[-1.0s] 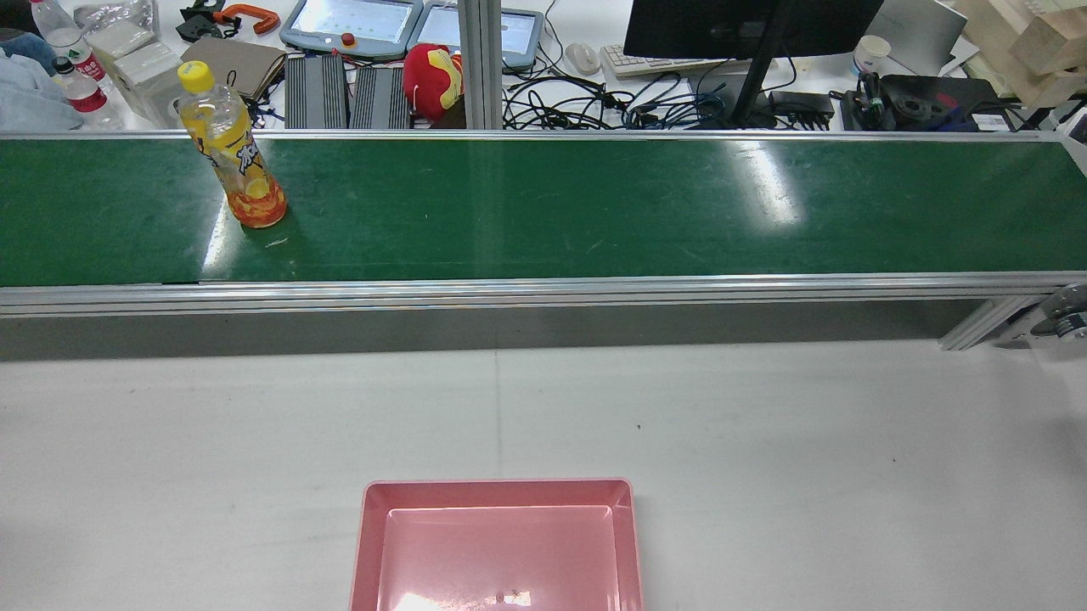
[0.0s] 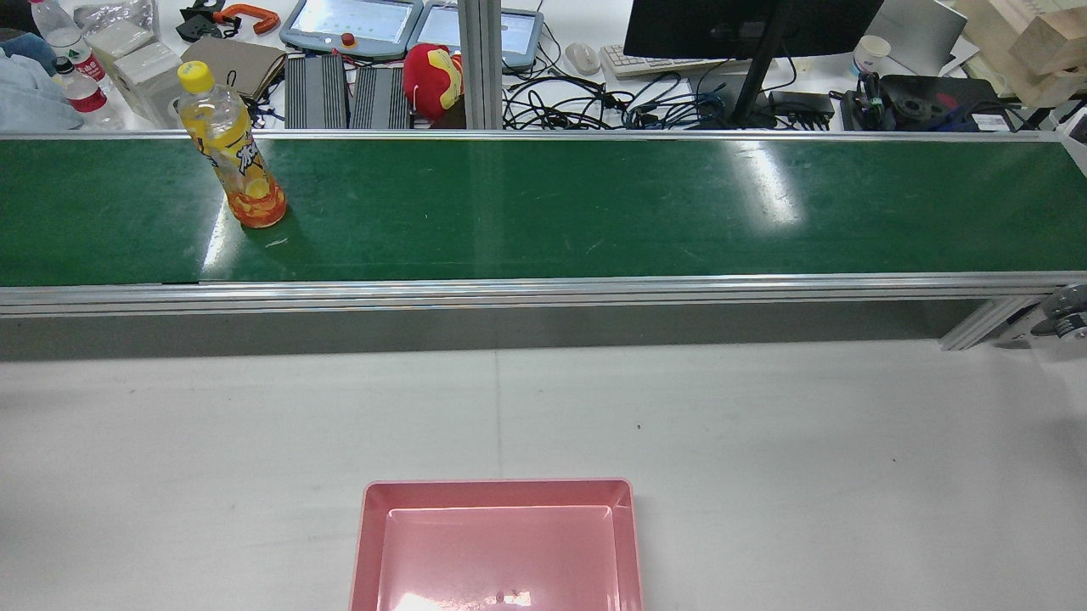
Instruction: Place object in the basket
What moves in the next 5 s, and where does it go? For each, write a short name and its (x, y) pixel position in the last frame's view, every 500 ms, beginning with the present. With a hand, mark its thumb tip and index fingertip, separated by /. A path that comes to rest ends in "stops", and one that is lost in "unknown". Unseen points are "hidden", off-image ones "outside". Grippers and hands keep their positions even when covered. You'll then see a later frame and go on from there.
iced tea bottle with yellow cap: (233, 149) (233, 149) (233, 149) (233, 149) (233, 149) (235, 149) (239, 148) (243, 148) (245, 143) (299, 185) (416, 346)
five-fingered robot hand: outside (5, 170)/(24, 41) (84, 172)/(100, 47) (146, 176)/(154, 54) (194, 179)/(191, 60) (228, 169)/(228, 70) (258, 154)/(264, 83) (289, 139)/(301, 95) (292, 127)/(287, 88) (348, 175)/(352, 129) (467, 345)/(481, 290)

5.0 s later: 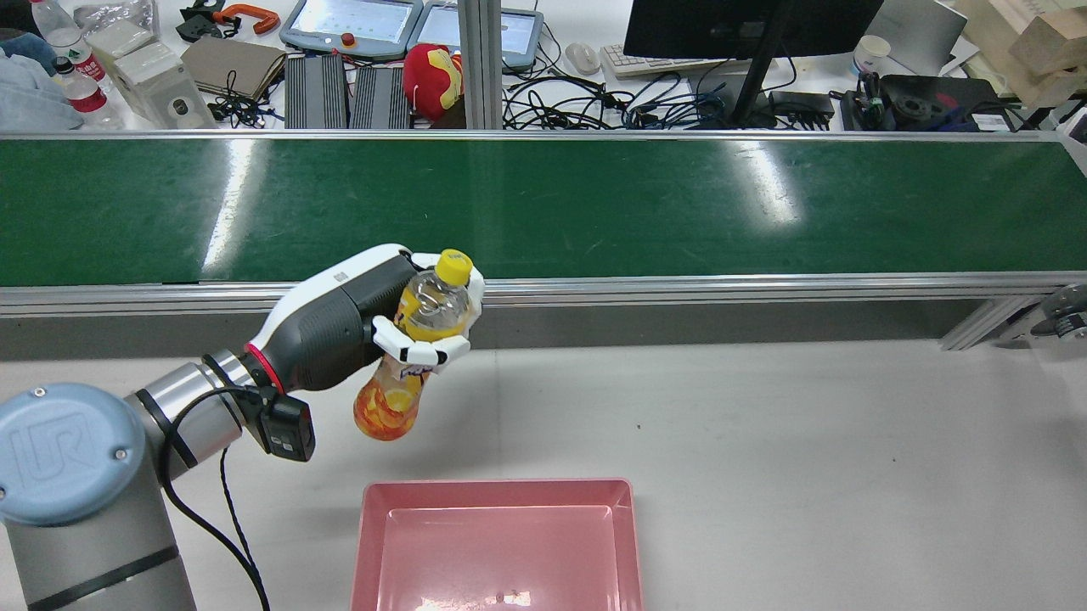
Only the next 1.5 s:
iced tea bottle with yellow cap: (416, 346) (440, 428) (464, 509) (482, 570)
five-fingered robot hand: (467, 345)/(481, 290) (485, 441)/(513, 353) (503, 537)/(546, 415) (516, 609)/(571, 462)

